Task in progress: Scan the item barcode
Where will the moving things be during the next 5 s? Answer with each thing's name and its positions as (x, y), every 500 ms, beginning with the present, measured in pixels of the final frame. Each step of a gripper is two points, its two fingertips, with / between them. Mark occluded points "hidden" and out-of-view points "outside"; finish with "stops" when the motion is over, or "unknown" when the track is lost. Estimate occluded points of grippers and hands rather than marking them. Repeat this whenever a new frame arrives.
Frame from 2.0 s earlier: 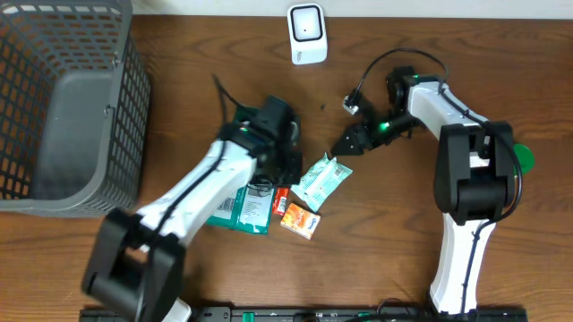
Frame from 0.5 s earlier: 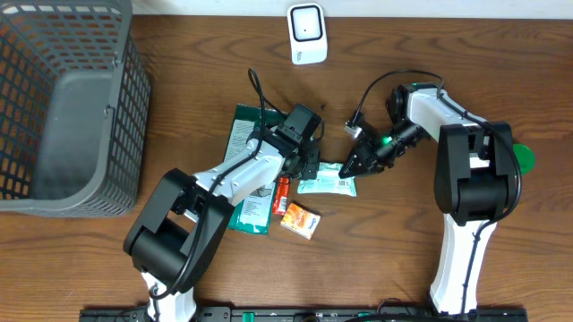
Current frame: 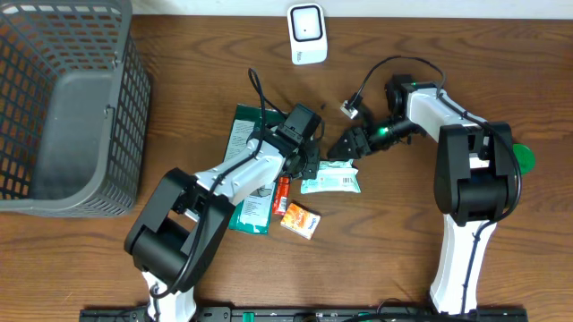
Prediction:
mint green wipes packet: (329, 177) (330, 180) (331, 184) (332, 187) (333, 189) (334, 190) (335, 191) (335, 191) (335, 191) (350, 179) (354, 155)
robot's left gripper: (304, 168)/(307, 168) (313, 155)/(316, 156) (304, 153)/(309, 154) (296, 185)/(301, 185) (302, 180)/(307, 180) (304, 176)/(308, 176) (309, 185)/(313, 186) (311, 182)/(315, 183) (310, 182)/(315, 182) (282, 131)/(287, 131) (217, 120)/(222, 119)
robot's right gripper: (329, 156)/(340, 154) (340, 178)/(345, 179) (332, 168)/(343, 168) (328, 162)/(339, 162) (328, 172)/(341, 172) (330, 172)/(344, 174) (331, 175)/(342, 179) (327, 181)/(337, 184) (334, 187)/(334, 187) (357, 169)/(357, 169) (353, 150)/(353, 150)

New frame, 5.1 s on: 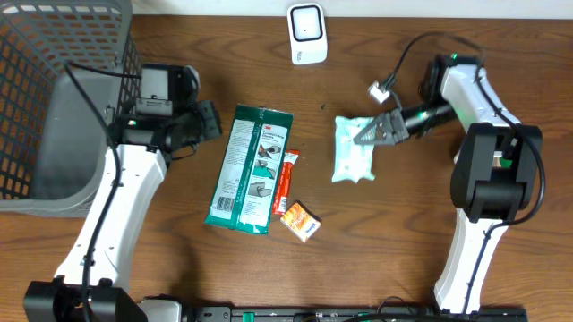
mint green wipes packet: (354, 149) (377, 80) (390, 32) hidden hidden hidden hidden (303, 27) (298, 21) (334, 71) (381, 134)
robot's left gripper: (208, 122)/(216, 119) (180, 125)/(212, 114) stops
robot's right gripper: (356, 141)/(357, 141) (389, 70)/(389, 70) outside outside outside (311, 15)/(311, 15) (303, 16)/(303, 15) (299, 20)/(300, 20) (296, 15)/(296, 14) (337, 18)/(338, 18) (426, 111)/(426, 111)

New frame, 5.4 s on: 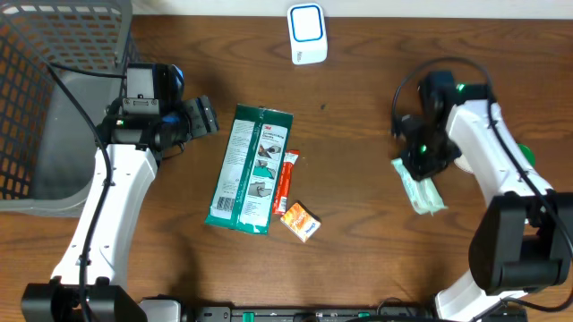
mint green wipes packet: (418, 185) (426, 184) (431, 183) (432, 184) (439, 182) (443, 180) stops
robot's right gripper: (416, 177)/(417, 176) (413, 183)/(440, 165) (395, 162)/(397, 161) (400, 189)/(400, 189) (425, 184)/(425, 184) (395, 178)/(402, 175) (305, 185)/(313, 180) (278, 210)/(291, 195) (282, 219)/(289, 208) (285, 226)/(293, 216) (296, 232)/(303, 222)

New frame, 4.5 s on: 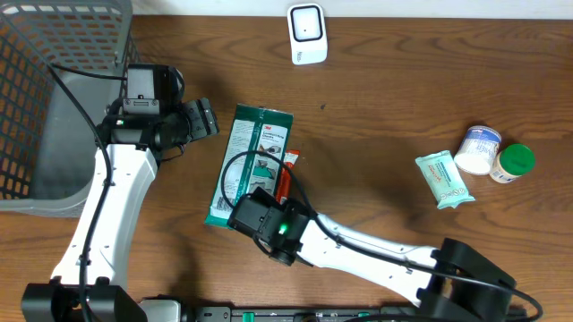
small orange tissue pack: hidden (302, 221) (313, 200) (325, 180) (335, 170) (335, 163) (334, 151) (347, 151) (357, 172) stops
robot's left gripper: (179, 128)/(213, 116) (179, 128)/(213, 116) (179, 128)/(213, 116) (179, 128)/(213, 116) (179, 128)/(213, 116) (179, 128)/(213, 116) (179, 128)/(213, 116) (195, 129)/(227, 118) (210, 133)/(242, 123) (217, 134)/(249, 125) (227, 134)/(259, 127)
robot's right gripper: (285, 226)/(293, 216) (296, 232)/(303, 222) (301, 225)/(301, 225) (312, 193)/(313, 193) (334, 173)/(334, 173) (339, 163)/(339, 163) (339, 149)/(339, 148) (340, 151)/(340, 151) (351, 176)/(359, 174) (333, 168)/(366, 164) (335, 170)/(362, 167)

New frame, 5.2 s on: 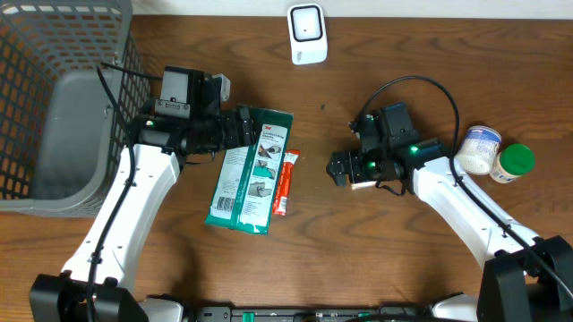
small orange tissue pack: (360, 171) (358, 172) (358, 172) (358, 172) (358, 172) (359, 172) (346, 158) (320, 133) (302, 107) (299, 99) (294, 76)
robot's left gripper: (227, 134)/(259, 127) (255, 139)/(287, 137) (318, 169)/(348, 174) (334, 172)/(361, 177) (336, 164)/(352, 166) (348, 178)/(365, 181) (341, 164)/(343, 164) (315, 133)/(315, 132) (293, 106)/(293, 105) (287, 110)/(287, 110) (287, 82)/(287, 83)
robot's right gripper: (328, 170)/(363, 165) (330, 154)/(361, 155) (393, 138)/(423, 153) (401, 140)/(434, 156) stops

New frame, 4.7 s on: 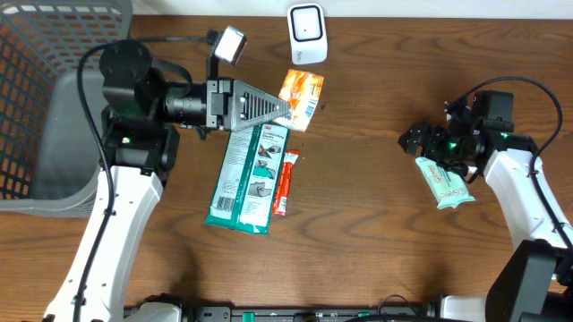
small orange tissue pack: (299, 100) (290, 60) (272, 58) hidden hidden hidden hidden (345, 83) (375, 127) (399, 157) (397, 156)
robot's left gripper: (288, 105)/(288, 105) (280, 69)/(280, 68) (263, 67)/(266, 67) (279, 3)/(281, 4) (291, 17)/(292, 18) (292, 15)/(293, 16) (311, 54)/(313, 55) (331, 98)/(333, 99) (382, 124)/(384, 125) (409, 144)/(435, 162) (339, 97)/(374, 111)
robot's right gripper: (401, 140)/(434, 156) (401, 140)/(434, 156) (401, 140)/(435, 156) (401, 140)/(434, 156) (401, 140)/(434, 156) (401, 140)/(434, 156) (401, 140)/(434, 156) (400, 127)/(430, 145) (468, 101)/(493, 130) (463, 111)/(488, 139) (437, 114)/(465, 137)

